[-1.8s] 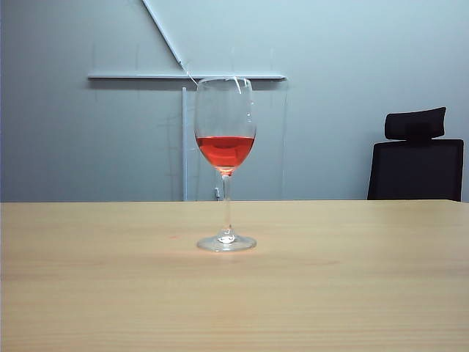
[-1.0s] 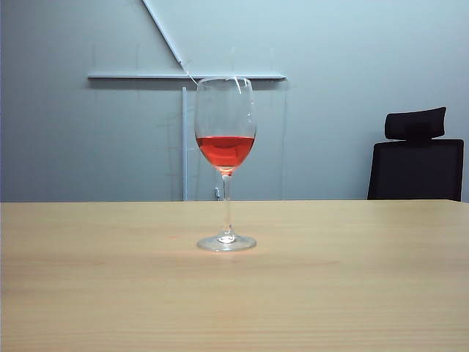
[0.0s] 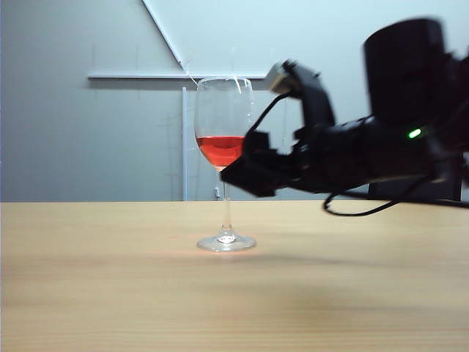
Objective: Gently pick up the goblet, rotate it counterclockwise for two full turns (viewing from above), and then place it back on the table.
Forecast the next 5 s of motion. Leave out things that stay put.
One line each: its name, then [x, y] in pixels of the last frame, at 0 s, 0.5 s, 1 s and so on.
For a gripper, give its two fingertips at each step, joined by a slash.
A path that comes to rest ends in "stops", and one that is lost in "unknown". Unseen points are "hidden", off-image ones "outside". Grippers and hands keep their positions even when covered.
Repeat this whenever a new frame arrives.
glass goblet with red liquid: [226, 158] [220, 159] [217, 159] [217, 159] [219, 159] [221, 157] [229, 139] [239, 116] [264, 89] [256, 82] [257, 67]
robot's right gripper: [223, 176]/[260, 177] [198, 197]/[234, 195] [196, 192]/[226, 192] [198, 187]/[223, 188] [203, 188]/[219, 189] [209, 187]/[212, 187] [210, 166]/[212, 167] [220, 144]/[223, 146] [262, 118]/[266, 118] [264, 117]/[267, 116] [237, 102]/[240, 102]

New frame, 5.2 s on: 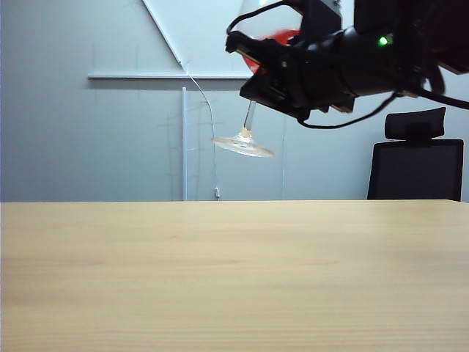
glass goblet with red liquid: [265, 57] [272, 59] [265, 92] [257, 102] [219, 102] [210, 89] [233, 74] [234, 142] [226, 152] [223, 157] [224, 159]
robot's right gripper: [243, 91]/[246, 92] [246, 92]/[249, 94] [251, 137]/[254, 139] [248, 136]/[251, 136] [225, 139]/[228, 138] [206, 131]/[209, 131] [224, 116]/[227, 117] [225, 172]/[228, 173] [216, 183]/[219, 183] [216, 186]/[219, 186] [214, 187]/[220, 186]

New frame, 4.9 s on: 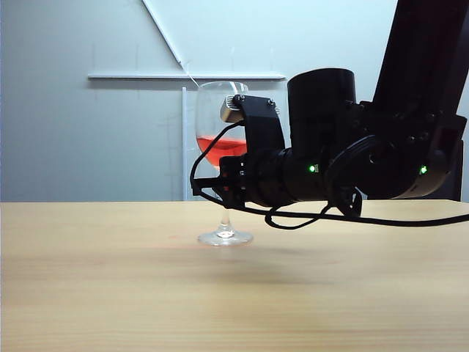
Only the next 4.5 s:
robot's right gripper: [214, 187]/[220, 187] [223, 191]/[235, 190] [267, 120]/[271, 120] [301, 72]/[302, 72] [302, 73]/[302, 73] [388, 11]/[389, 11] outside outside outside outside

